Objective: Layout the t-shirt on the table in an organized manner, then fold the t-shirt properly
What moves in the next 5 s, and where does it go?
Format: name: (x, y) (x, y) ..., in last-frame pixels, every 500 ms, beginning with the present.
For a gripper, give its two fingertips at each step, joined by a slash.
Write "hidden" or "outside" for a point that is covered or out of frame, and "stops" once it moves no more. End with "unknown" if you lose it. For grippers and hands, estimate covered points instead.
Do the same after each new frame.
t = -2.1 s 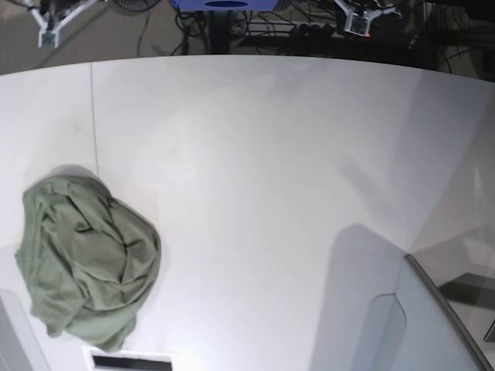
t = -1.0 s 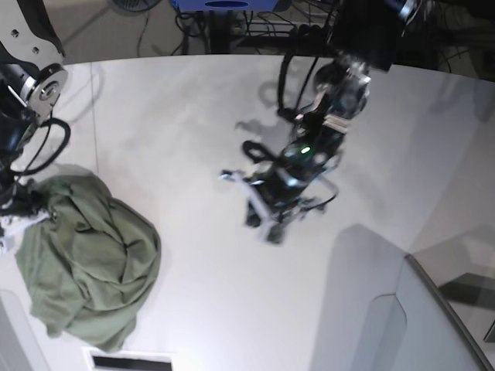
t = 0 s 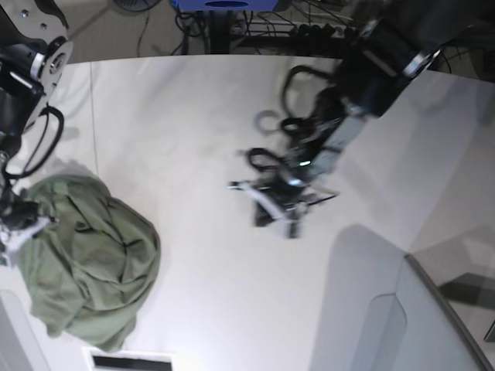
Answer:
green t-shirt: (87, 260) (94, 260) (122, 233) (145, 194) (143, 183) (143, 183) (127, 188) (100, 198) (91, 203) stops
robot's left gripper: (253, 224)/(252, 224) (346, 193)/(345, 193) (324, 189)/(324, 189) (257, 202)/(256, 201) (212, 175)/(212, 175) (218, 163)/(218, 163) (256, 167)/(255, 167) (292, 174)/(291, 174) (289, 167)/(288, 167) (289, 149)/(289, 149) (288, 146)/(288, 145)
robot's right gripper: (41, 239)/(41, 239) (86, 230)/(86, 230) (145, 196)/(144, 196) (138, 168)/(138, 168) (69, 213)/(44, 208) (71, 213)/(56, 209) (48, 225)/(47, 224) (36, 255)/(34, 255) (21, 249)/(20, 249) (24, 228)/outside (61, 209)/(33, 207)

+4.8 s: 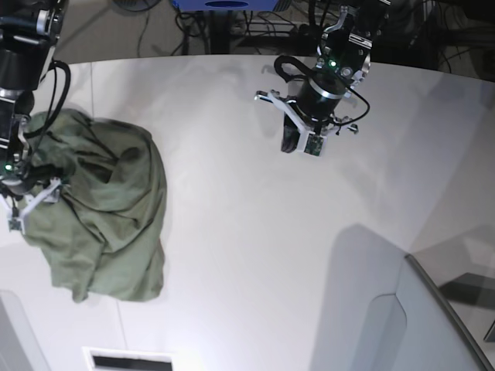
green t-shirt: (90, 203) (90, 203) (90, 203) (90, 205) (111, 203) (146, 196) (148, 195) (148, 195) (148, 195) (148, 195) (153, 192)
robot's left gripper: (288, 149)/(287, 149) (288, 142)/(288, 142) (288, 142)/(288, 142) (289, 145)/(288, 145) (345, 176)/(345, 176) (381, 192)/(381, 192) (278, 184)/(278, 184) (258, 161)/(258, 161) (387, 154)/(387, 154) (420, 142)/(419, 142) (418, 143)/(418, 143)
robot's right gripper: (59, 204)/(31, 202) (70, 203)/(42, 200) (56, 210)/(56, 210) (126, 216)/(125, 216) (250, 195)/(250, 196) (332, 147)/(319, 163) (141, 206)/(121, 208) (79, 164)/(78, 163) (151, 200)/(120, 203) (145, 193)/(114, 192) (144, 194)/(143, 193)

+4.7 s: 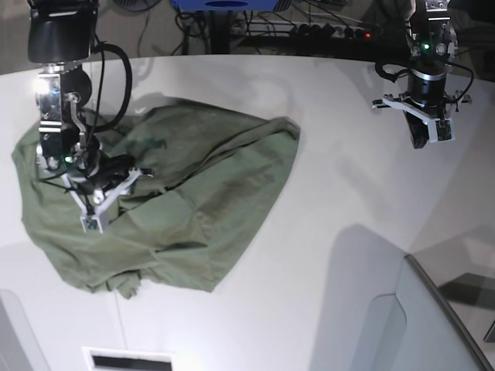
green t-shirt: (148, 195) (156, 191) (163, 187) (171, 183) stops
robot's left gripper: (419, 143)/(418, 144) (417, 140)/(417, 140) (421, 145)/(420, 145) (421, 147)/(420, 147) (419, 134)/(418, 134) (353, 162)/(352, 162) (242, 171)/(241, 171) (281, 135)/(281, 135) (321, 153)/(320, 153) (336, 137)/(336, 136) (336, 138)/(335, 138)
robot's right gripper: (135, 193)/(124, 193) (202, 188)/(201, 188) (348, 127)/(347, 128) (379, 137)/(379, 138) (340, 186)/(310, 206) (128, 244)/(103, 236) (34, 179)/(18, 163) (43, 147)/(28, 133) (54, 128)/(44, 118) (60, 125)/(50, 115) (38, 119)/(38, 119)

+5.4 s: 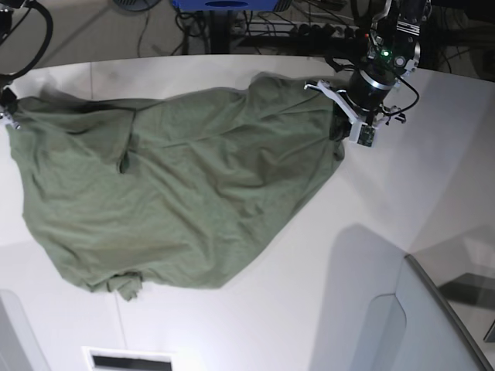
green t-shirt: (166, 182) (152, 170) (152, 170) (152, 170) (152, 170) (154, 172) (151, 179) (151, 180) (152, 188) (153, 194) (153, 194)
robot's left gripper: (336, 138)/(336, 138) (337, 138)/(336, 138) (337, 133)/(336, 133) (363, 124)/(363, 124) (380, 120)/(379, 119) (380, 120)/(379, 120) (381, 121)/(380, 121) (380, 121)/(380, 121) (407, 116)/(407, 116) (403, 119)/(403, 119) (403, 121)/(403, 121)
robot's right gripper: (12, 118)/(11, 118) outside outside (43, 168)/(37, 164) (136, 174)/(136, 174) (152, 173)/(152, 173) (145, 190)/(145, 189) (237, 168)/(236, 168) (236, 183)/(236, 183) (246, 205)/(246, 205) (137, 170)/(137, 170)

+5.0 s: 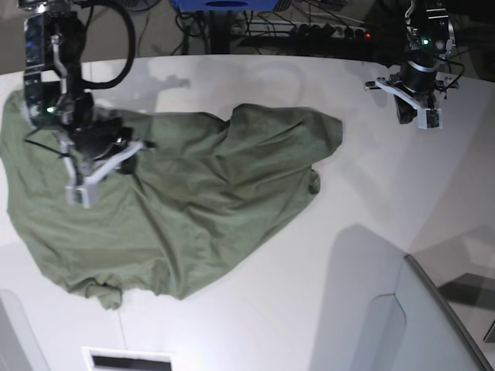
robot's left gripper: (403, 121)/(403, 121) (397, 119)/(397, 119) (395, 114)/(395, 114) (389, 118)/(388, 118) (389, 130)/(388, 129) (377, 138)/(377, 138) (343, 143)/(343, 143) (350, 150)/(349, 150) stops
robot's right gripper: (137, 170)/(137, 170) (84, 192)/(79, 191) (118, 200)/(93, 196) (126, 164)/(126, 164) (124, 177)/(123, 177) (109, 160)/(108, 160) (106, 184)/(105, 184) (102, 199)/(101, 199) (78, 205)/(77, 204) (43, 184)/(43, 184) (5, 142)/(4, 142)

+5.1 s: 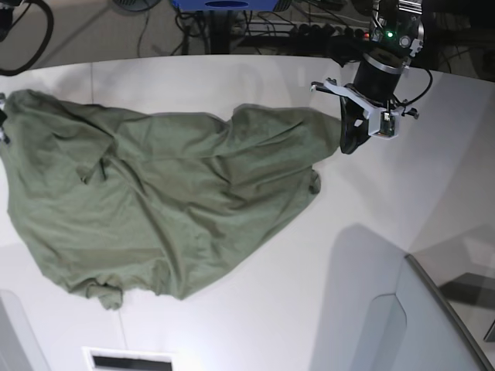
robot's left gripper: (348, 150)/(348, 150) (345, 144)/(344, 144) (336, 126)/(335, 126) (337, 141)/(336, 141) (343, 139)/(343, 139) (331, 147)/(330, 147) (336, 149)/(336, 148) (355, 144)/(354, 144) (354, 133)/(354, 132) stops
robot's right gripper: (1, 148)/(1, 148) (79, 181)/(79, 181) (123, 187)/(123, 187) (78, 185)/(77, 185) (79, 187)/(78, 186) (86, 178)/(86, 178) (31, 148)/(31, 148) (89, 168)/(76, 168) (110, 176)/(79, 174) (109, 181)/(79, 177) (98, 175)/(90, 174)

